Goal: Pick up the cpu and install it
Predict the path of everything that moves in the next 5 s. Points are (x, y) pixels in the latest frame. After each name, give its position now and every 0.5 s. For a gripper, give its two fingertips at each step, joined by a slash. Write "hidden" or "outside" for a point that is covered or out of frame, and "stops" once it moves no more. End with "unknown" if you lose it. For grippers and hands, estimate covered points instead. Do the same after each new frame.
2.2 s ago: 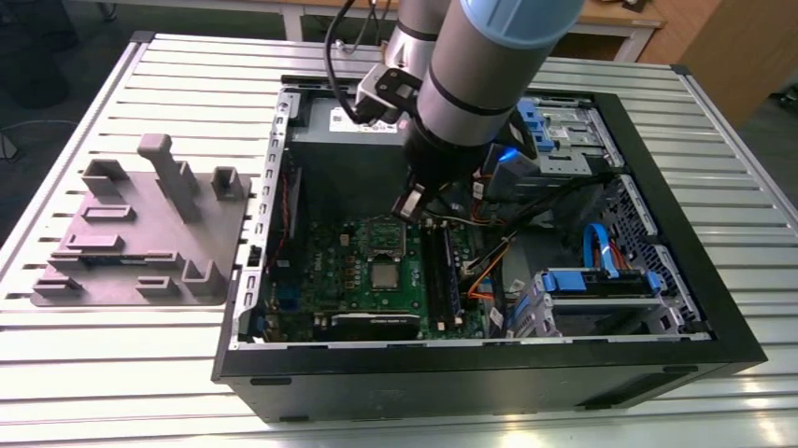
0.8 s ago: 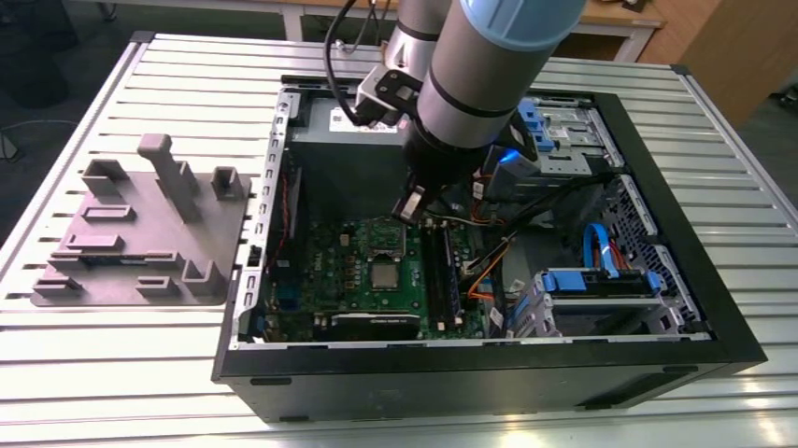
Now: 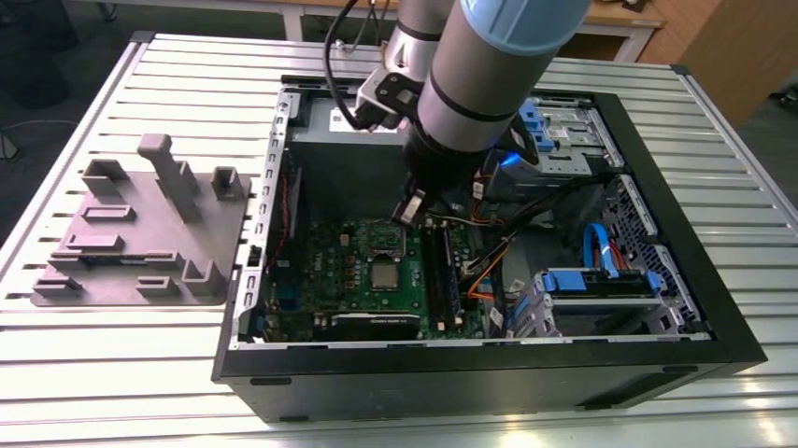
metal CPU socket load plate: (384, 238) (384, 239) (384, 240) (384, 241) (384, 243) (384, 245) (384, 249) (384, 266) (384, 276) stops
gripper: (415, 222)/(415, 222) (415, 223)/(415, 224) (415, 225)/(415, 225) (415, 226)/(415, 226) (416, 228)/(415, 228) (416, 231)/(416, 231) (416, 234)/(416, 234) stops

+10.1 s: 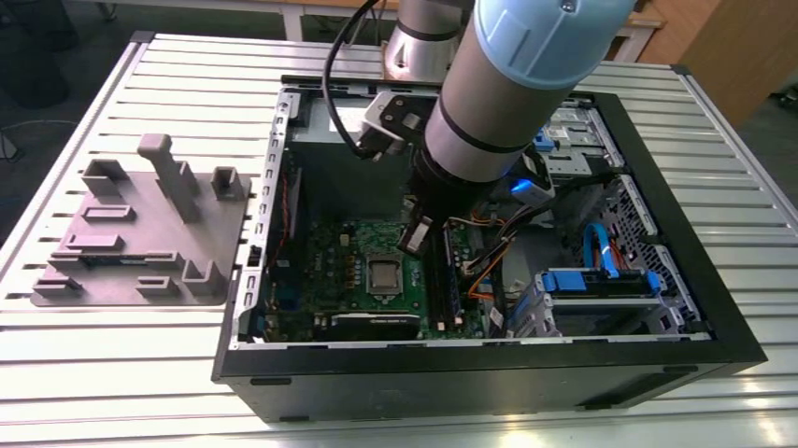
gripper: (420, 243)/(420, 243) (421, 241)/(421, 241) (424, 236)/(424, 236) (428, 231)/(428, 231) (430, 228)/(430, 228) (430, 223)/(430, 223) stops

